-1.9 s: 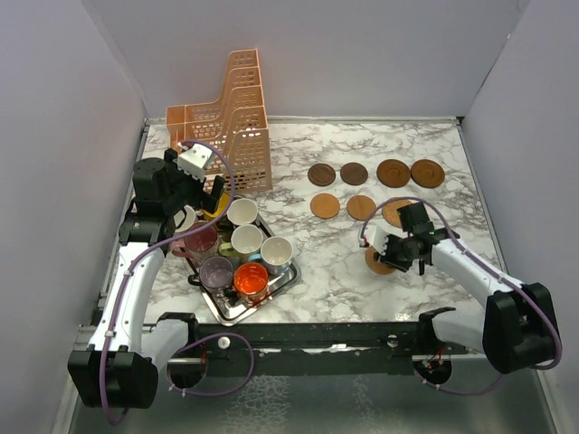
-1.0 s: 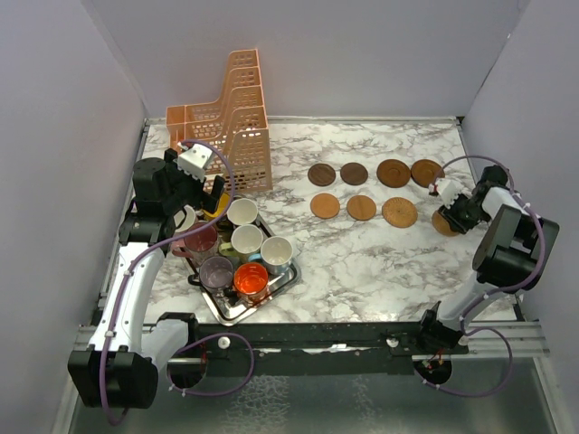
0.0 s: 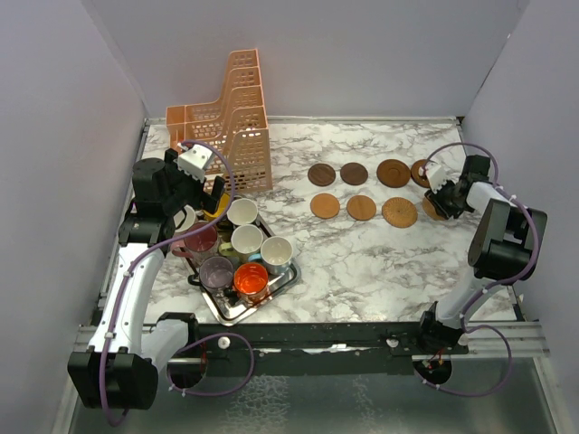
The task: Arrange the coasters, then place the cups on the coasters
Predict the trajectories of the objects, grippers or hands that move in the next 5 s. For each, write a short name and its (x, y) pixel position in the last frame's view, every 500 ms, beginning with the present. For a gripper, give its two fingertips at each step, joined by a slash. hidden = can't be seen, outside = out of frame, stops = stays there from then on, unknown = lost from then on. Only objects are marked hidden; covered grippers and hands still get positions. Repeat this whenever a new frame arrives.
robot's right gripper: (435, 214)/(441, 208) (436, 214)/(441, 208) (435, 218)/(441, 211) (431, 207)/(439, 200) (403, 211)/(410, 205) (393, 214)/(400, 209) stops

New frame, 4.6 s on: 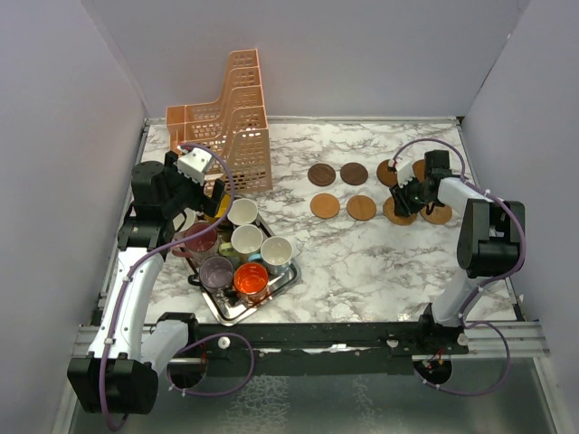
robot's left gripper: (195, 172)/(225, 190) (195, 172)/(226, 190) (195, 172)/(226, 190) (194, 173)/(224, 193) (197, 184)/(224, 206) (219, 199)/(238, 220) (227, 195)/(239, 209) (235, 194)/(241, 204) (245, 200)/(249, 209) (246, 202)/(248, 206) (250, 201)/(251, 203)
robot's right gripper: (395, 213)/(401, 207) (393, 210)/(400, 205) (394, 209)/(401, 203) (409, 197)/(419, 192) (399, 184)/(424, 171) (390, 196)/(413, 182) (388, 201)/(408, 187) stops

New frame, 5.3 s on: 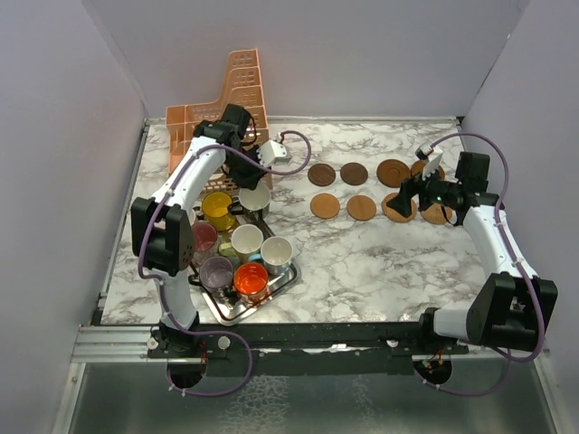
black mug with white interior: (254, 200) (293, 177) (327, 160) (344, 149) (349, 146) hidden (365, 156) (396, 156) (433, 152) (434, 160) (435, 161)
robot's left gripper: (255, 186)/(256, 189) (293, 158)/(294, 161) (335, 145)/(337, 147) (326, 134)/(328, 135) (328, 135)/(330, 135) (334, 141)/(337, 141) (332, 140)/(351, 148) (308, 140)/(336, 158) (309, 146)/(335, 168) stops
robot's right gripper: (388, 202)/(407, 188) (376, 176)/(396, 160) (358, 154)/(379, 141) (357, 146)/(376, 141) (352, 146)/(365, 144) (356, 148)/(357, 148) (370, 152)/(372, 152) (427, 153)/(430, 154) (445, 153)/(448, 153) (447, 160)/(450, 160) (448, 161)/(451, 161)

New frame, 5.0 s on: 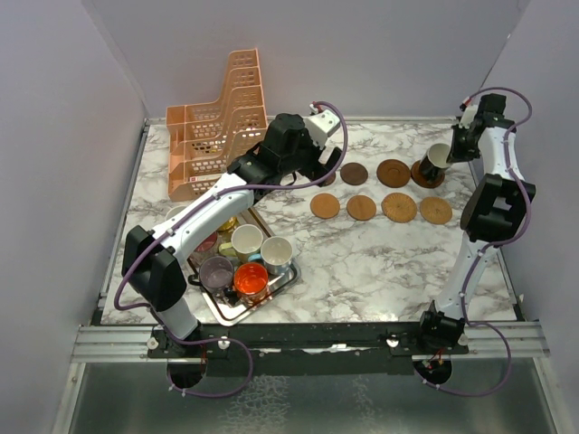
robot's left gripper: (308, 146)/(335, 168) (308, 146)/(334, 168) (308, 146)/(335, 168) (308, 146)/(335, 168) (309, 147)/(335, 168) (309, 147)/(335, 169) (309, 147)/(335, 169) (309, 147)/(335, 168) (309, 146)/(335, 168) (308, 145)/(334, 168) (292, 157)/(313, 184)
robot's right gripper: (448, 161)/(451, 161) (449, 161)/(451, 161) (450, 159)/(452, 159) (448, 162)/(450, 162) (447, 159)/(453, 160) (446, 159)/(452, 160) (443, 158)/(451, 159) (443, 159)/(451, 160) (443, 160)/(451, 161) (445, 156)/(456, 157) (450, 130)/(467, 131)

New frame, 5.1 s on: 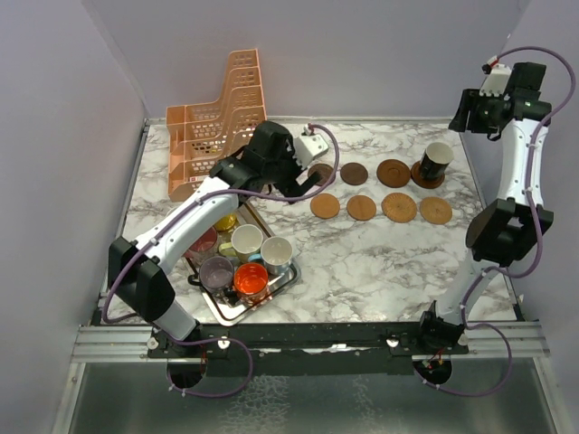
light green mug: (246, 243) (246, 243) (246, 243) (246, 243) (247, 233) (250, 213) (317, 175) (331, 148) (339, 148) (344, 153) (343, 164)
robot's left gripper: (286, 161)/(305, 190) (240, 188)/(254, 216) (242, 213)/(248, 232) (246, 226)/(248, 235) (247, 230)/(248, 232) (250, 196)/(251, 199) (309, 158)/(310, 160) (316, 140)/(319, 141) (323, 145)/(326, 146) (327, 150)/(329, 150) (332, 144)/(340, 145)
robot's right gripper: (449, 126)/(466, 127) (414, 145)/(430, 142) (410, 158)/(424, 155) (408, 161)/(422, 157) (408, 161)/(422, 157) (394, 158)/(407, 152) (368, 139)/(382, 132) (366, 146)/(380, 141) (348, 147)/(360, 143) (353, 144)/(359, 142) (360, 145)/(362, 145)

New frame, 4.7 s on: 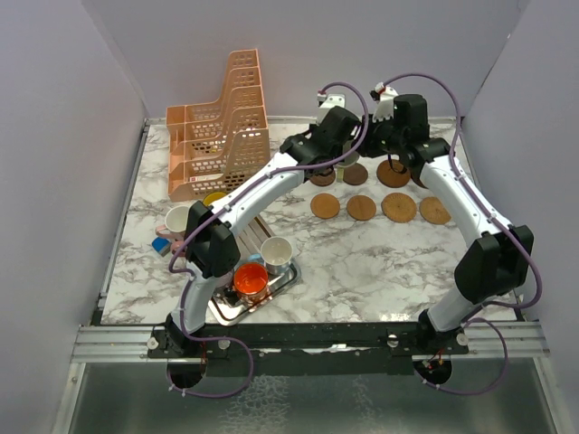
light green mug: (345, 155) (342, 172) (341, 179) (339, 177) (337, 176) (341, 176) (388, 158) (408, 154) (411, 158) (416, 161) (425, 163)
light wooden coaster: (325, 206) (319, 223) (316, 232) (316, 232) (316, 232) (316, 232) (316, 232) (317, 232) (317, 224) (315, 217) (315, 217)
robot's left gripper: (328, 150)/(330, 150) (338, 142)/(346, 143) (314, 152)/(324, 155) (292, 156)/(309, 161) (292, 168)/(315, 181) (299, 184)/(318, 205) (312, 210)/(320, 239) (312, 220)/(315, 249) (319, 214)/(323, 237) (327, 211)/(330, 228) (317, 197)/(325, 220)
robot's right gripper: (354, 145)/(359, 144) (364, 146)/(366, 145) (358, 155)/(366, 153) (348, 167)/(358, 165) (346, 168)/(351, 166) (351, 167)/(353, 166) (418, 137)/(420, 137) (428, 144)/(430, 144) (427, 151)/(429, 150) (433, 153)/(435, 153) (448, 155)/(450, 156)

